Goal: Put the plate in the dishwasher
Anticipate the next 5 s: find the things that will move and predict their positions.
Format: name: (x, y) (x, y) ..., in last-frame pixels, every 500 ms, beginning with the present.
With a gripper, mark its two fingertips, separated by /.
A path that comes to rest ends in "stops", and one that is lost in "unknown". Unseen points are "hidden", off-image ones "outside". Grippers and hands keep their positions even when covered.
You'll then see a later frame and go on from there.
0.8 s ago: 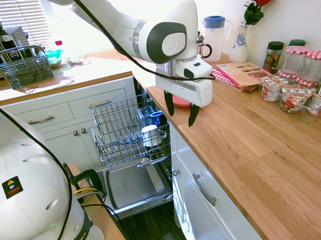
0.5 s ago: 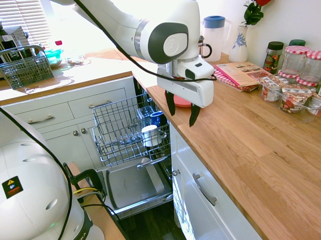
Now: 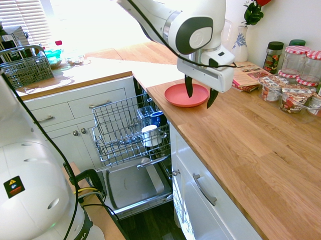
red plate: (187, 95) (187, 95) (187, 95) (185, 94) (184, 94) (183, 74) (170, 62) (133, 76) (130, 96) (123, 108) (119, 117)
robot gripper: (190, 97)/(207, 108) (191, 95)/(206, 106) (193, 93)/(206, 104) (195, 96)/(204, 103) (200, 99)/(202, 102) (201, 70)/(203, 72) (187, 51)/(189, 52) (142, 61)/(144, 62) (131, 80)/(133, 80) (120, 91)/(122, 91) (114, 101)/(116, 100)

